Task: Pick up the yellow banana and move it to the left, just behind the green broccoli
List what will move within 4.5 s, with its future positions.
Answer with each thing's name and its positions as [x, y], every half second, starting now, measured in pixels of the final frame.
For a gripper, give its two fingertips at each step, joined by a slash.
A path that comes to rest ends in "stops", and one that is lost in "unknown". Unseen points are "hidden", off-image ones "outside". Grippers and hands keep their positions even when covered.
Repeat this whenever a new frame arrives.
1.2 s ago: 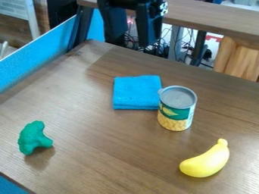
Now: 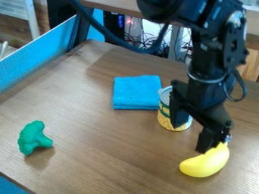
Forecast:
yellow banana: [207, 162] [207, 162] [207, 162] [210, 149] [204, 97] [156, 100] [107, 103] [58, 106] [47, 108] [46, 109]
black robot gripper: [179, 126]/[203, 151] [188, 144]/[208, 171] [198, 159]/[213, 180] [202, 145]/[215, 168] [197, 91]/[215, 113] [149, 96]/[167, 113] [100, 101]/[118, 114] [52, 106]/[70, 114] [40, 107]/[59, 114] [38, 107]/[59, 113]

